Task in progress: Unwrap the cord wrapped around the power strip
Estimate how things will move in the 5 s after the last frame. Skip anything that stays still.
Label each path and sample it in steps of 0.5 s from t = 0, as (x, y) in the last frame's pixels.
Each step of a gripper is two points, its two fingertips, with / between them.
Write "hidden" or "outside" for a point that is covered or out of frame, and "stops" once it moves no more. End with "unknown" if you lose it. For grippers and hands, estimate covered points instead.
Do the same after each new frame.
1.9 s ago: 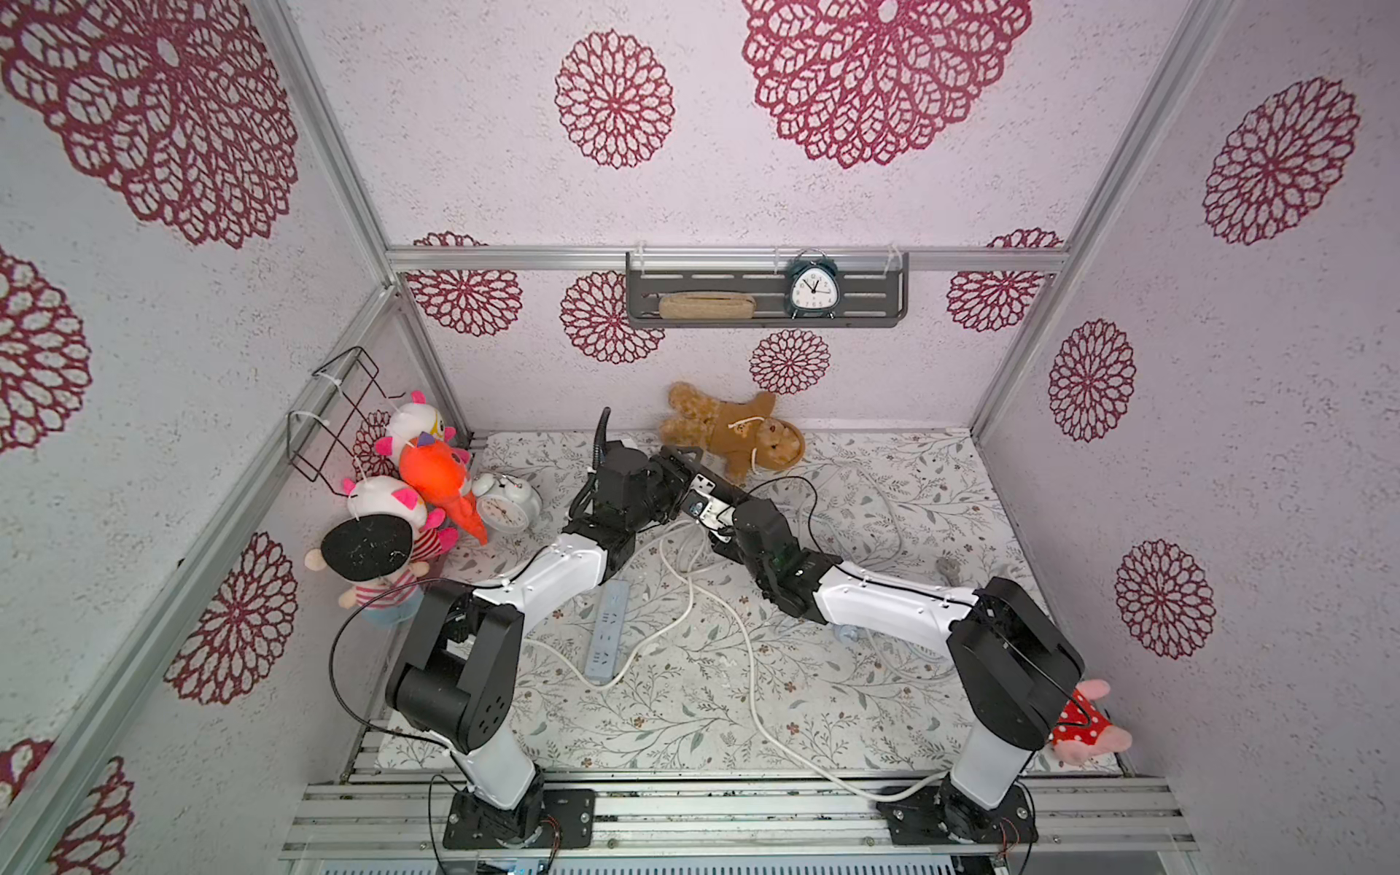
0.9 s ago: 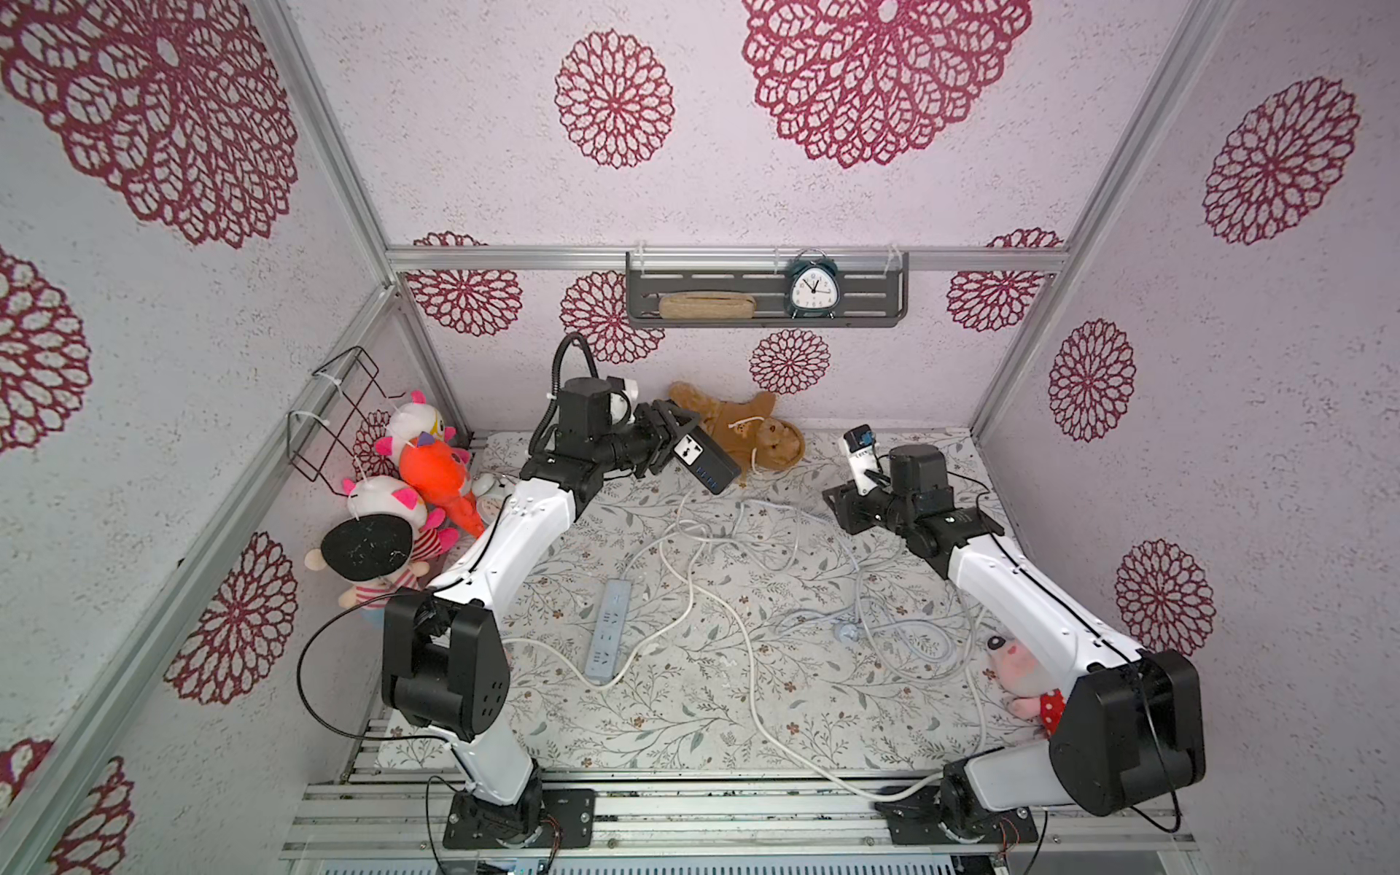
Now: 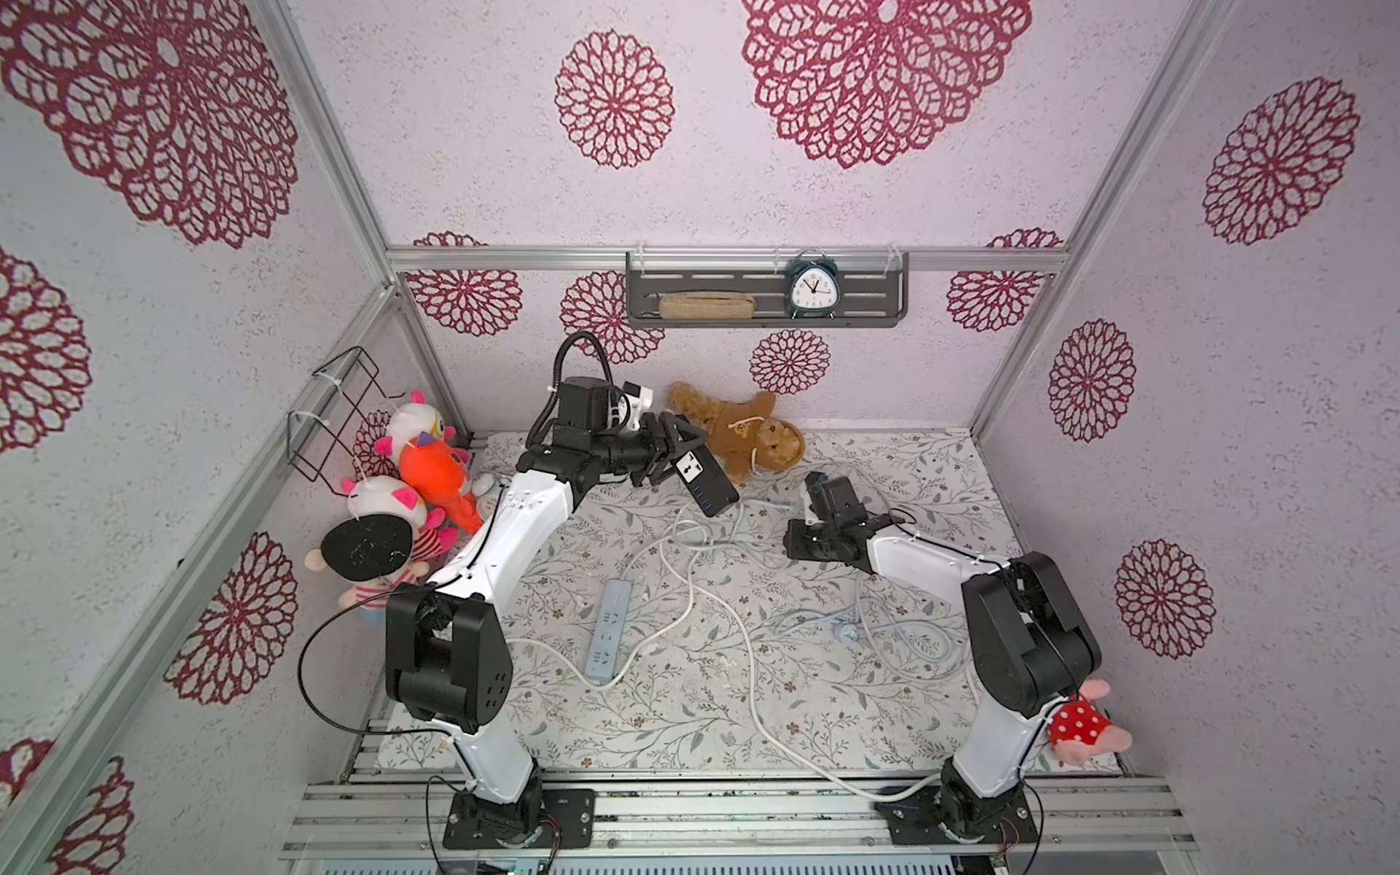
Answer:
black power strip: (702, 477) (678, 512) (632, 525) (594, 537) (584, 545) (574, 553) stops
grey cord: (748, 525) (766, 514) (772, 490) (777, 472) (775, 487) (773, 500) (787, 502) stops
robot's left gripper: (694, 457)/(708, 437) (674, 486)/(691, 472) (619, 519)/(645, 509) (584, 522)/(613, 519) (577, 533)/(605, 532) (563, 545)/(592, 543) (554, 554)/(599, 550) (546, 517)/(595, 511) (528, 502)/(581, 495) stops
robot's right gripper: (784, 541)/(798, 542) (826, 490)/(830, 490) (907, 441)/(911, 442) (938, 423)/(940, 424) (921, 450)/(924, 450) (893, 466)/(911, 471) (952, 479)/(989, 492) (977, 576)/(1000, 589) (988, 583)/(1007, 594) (985, 588)/(996, 595) (1012, 533)/(1016, 535)

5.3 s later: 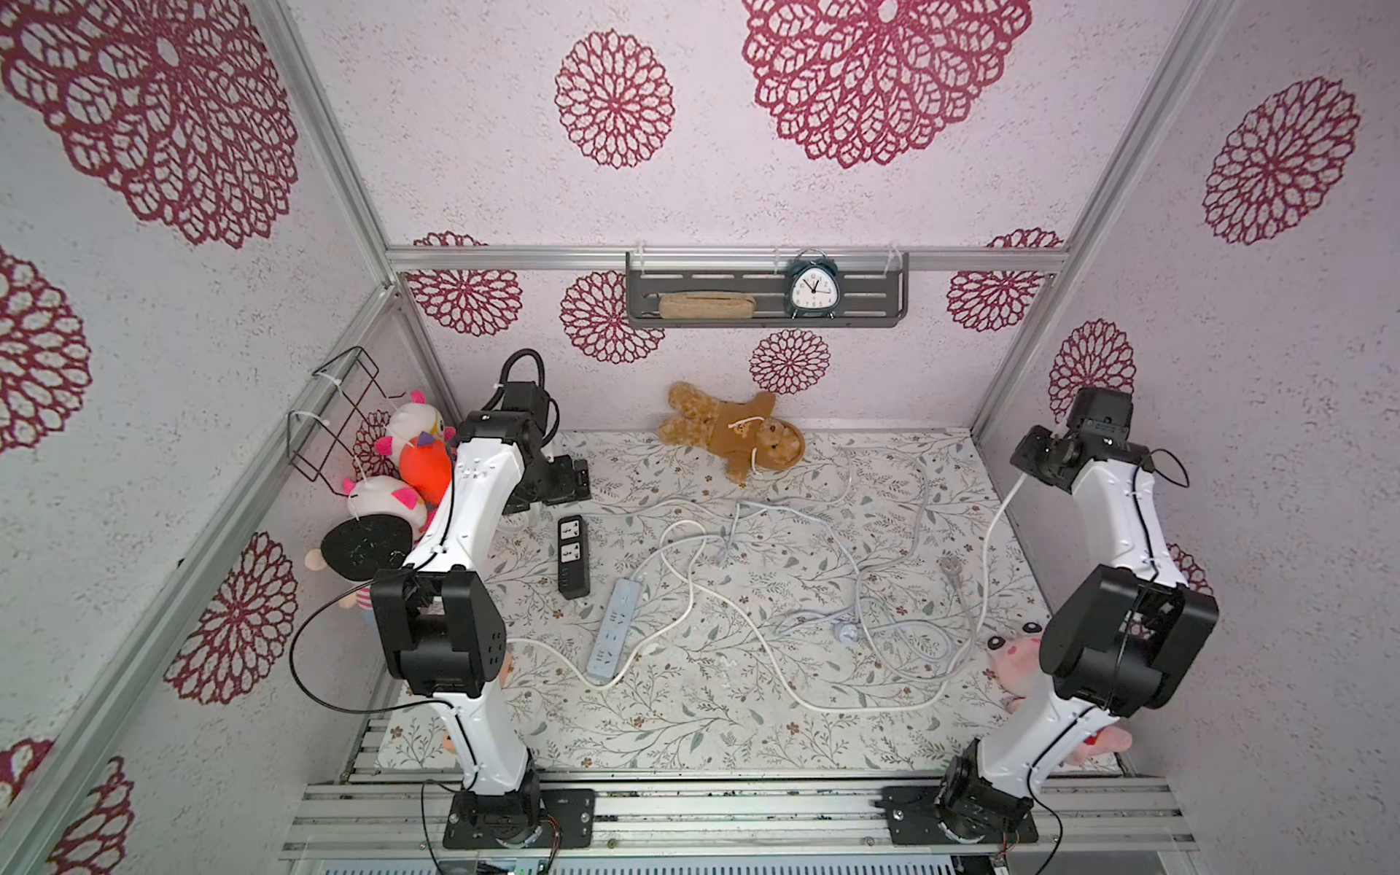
white cord: (755, 626) (762, 628) (766, 643) stops
robot's left gripper: (532, 506)/(587, 496) (541, 516)/(596, 506) (554, 503)/(608, 496) (559, 511)/(613, 504) (563, 508)/(617, 500) stops
robot's right gripper: (1031, 458)/(1035, 461) (983, 489)/(987, 491) (1055, 571)/(1059, 573) (994, 542)/(1022, 551) (946, 582)/(973, 589) (958, 569)/(962, 570) (1031, 473)/(1036, 475) (989, 491)/(993, 493) (958, 521)/(987, 532) (1022, 594)/(1049, 610) (1013, 597)/(1031, 608)

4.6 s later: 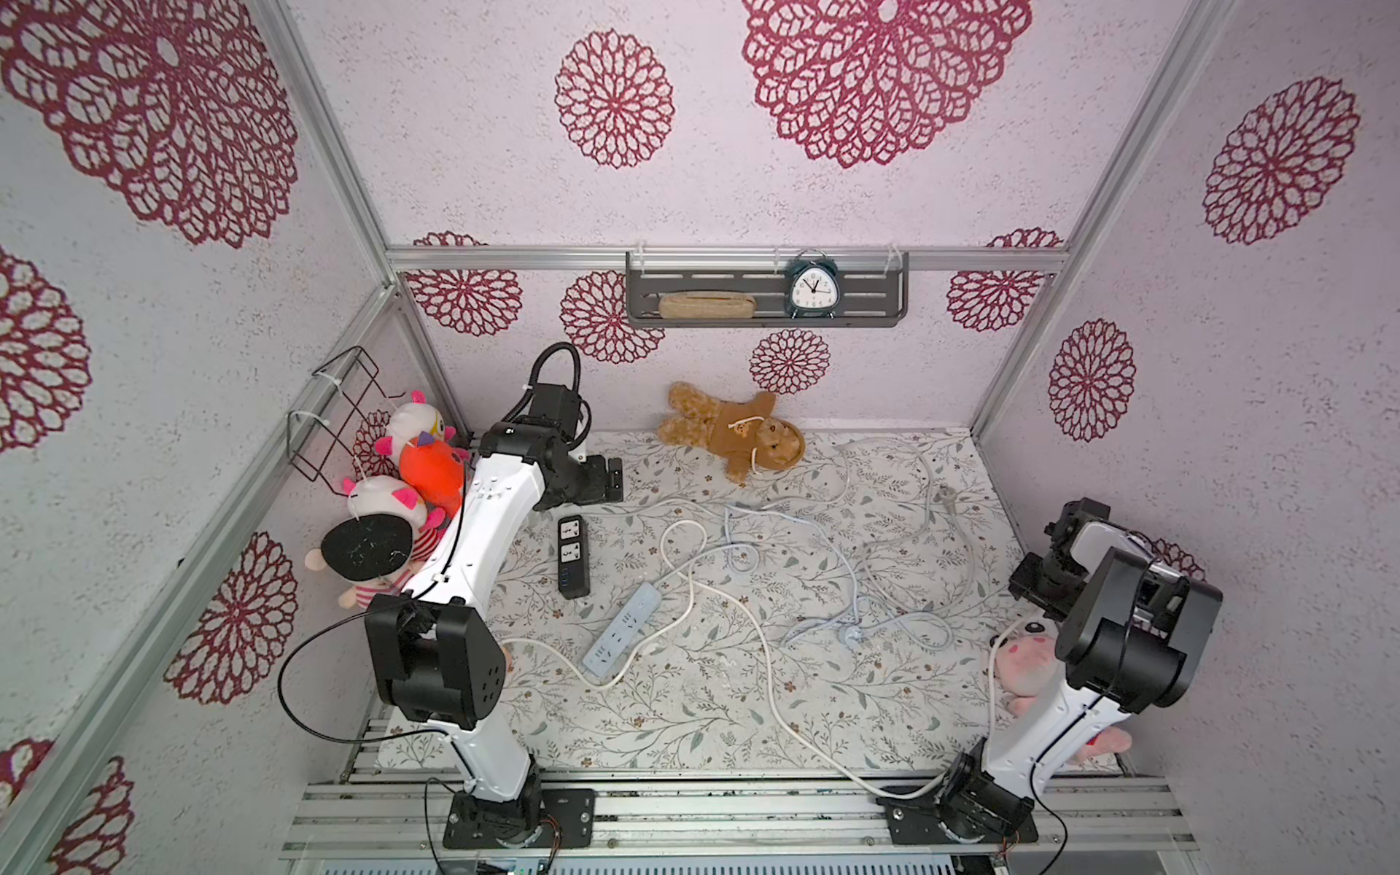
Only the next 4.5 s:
robot's left gripper: (569, 498)/(624, 492) (568, 505)/(623, 498) (566, 505)/(621, 498) (535, 480)/(594, 473) (473, 547)/(531, 533) stops
robot's right gripper: (1018, 598)/(1045, 614) (1010, 593)/(1024, 601) (948, 541)/(959, 545) (952, 504)/(993, 518) (935, 551)/(989, 567) (928, 556)/(983, 570) (896, 548)/(951, 551) stops

